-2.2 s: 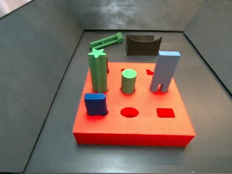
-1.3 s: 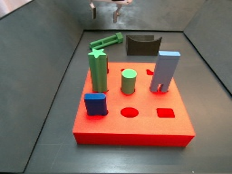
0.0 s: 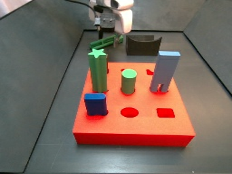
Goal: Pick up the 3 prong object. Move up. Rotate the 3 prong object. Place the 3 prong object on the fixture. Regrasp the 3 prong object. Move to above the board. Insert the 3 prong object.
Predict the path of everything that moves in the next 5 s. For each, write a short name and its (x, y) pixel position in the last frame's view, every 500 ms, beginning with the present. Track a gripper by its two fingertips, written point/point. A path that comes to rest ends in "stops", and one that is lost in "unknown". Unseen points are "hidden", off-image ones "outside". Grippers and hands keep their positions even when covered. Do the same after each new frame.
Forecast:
green three-prong object: (107, 41) (107, 41) (108, 42) (108, 42) (108, 37) (106, 26) (105, 20) stops
gripper: (115, 47)/(102, 40) (114, 50)/(102, 43) (111, 47)/(105, 44) (111, 46)/(105, 43) (111, 41)/(105, 39) (109, 32)/(103, 30) (107, 24)/(102, 22) (106, 25)/(103, 22) (104, 25)/(104, 22) (103, 25)/(106, 22) (101, 24)/(107, 22)

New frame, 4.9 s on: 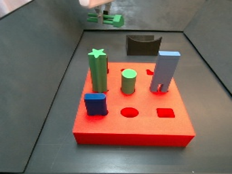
green three-prong object: (106, 20) (106, 20) (106, 21) (104, 22) (103, 27) (103, 38) (104, 43) stops
gripper: (102, 24)/(107, 22) (100, 24)/(108, 22) (100, 24)/(109, 23) (100, 23)/(109, 23) (99, 28)/(109, 28) (100, 38)/(109, 38) (100, 44)/(109, 44) (95, 38)/(115, 38) (94, 28)/(115, 28) (94, 23)/(114, 22) (95, 26)/(113, 22)

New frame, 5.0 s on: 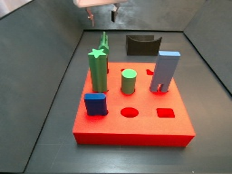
gripper: (95, 26)/(113, 22) (97, 27)/(110, 22) (101, 28)/(107, 21) (104, 28)/(104, 21) (108, 28)/(100, 21) (111, 27)/(97, 22) (113, 26)/(95, 23) (114, 25)/(94, 24) (114, 27)/(93, 27) (114, 37)/(94, 36) (113, 44)/(95, 43)

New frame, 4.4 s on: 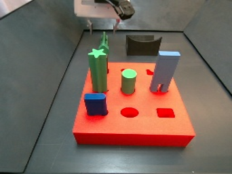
green three-prong object: (104, 44) (103, 40) (103, 37) (103, 33) (102, 21) (104, 11) (106, 3) (120, 3) (134, 5) (146, 5) (151, 1)
gripper: (114, 35)/(94, 35) (113, 43)/(95, 42) (109, 44)/(100, 44) (109, 34)/(100, 33) (109, 23)/(100, 22) (109, 10)/(99, 9) (113, 1)/(103, 1) (127, 4)/(115, 4) (141, 7)/(127, 8) (152, 8)/(138, 9) (154, 6)/(143, 7)

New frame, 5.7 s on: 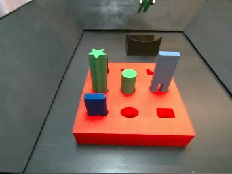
green three-prong object: (148, 0) (147, 13) (146, 30) (146, 37) stops
gripper: (154, 5)/(142, 5) (150, 21)/(140, 21) (149, 39)/(140, 38) (150, 42)/(140, 42) (158, 34)/(136, 34) (162, 16)/(138, 16) (170, 2)/outside outside outside outside outside

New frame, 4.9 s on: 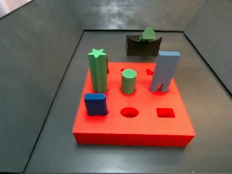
green three-prong object: (146, 37) (146, 37) (146, 37) (146, 37) (146, 37) hidden (149, 23) (154, 8) hidden hidden hidden
gripper: outside outside outside (164, 8)/(138, 7) (159, 29)/(136, 29) (152, 41)/(139, 41) (155, 30)/(144, 30) (160, 10)/(149, 10) outside outside outside

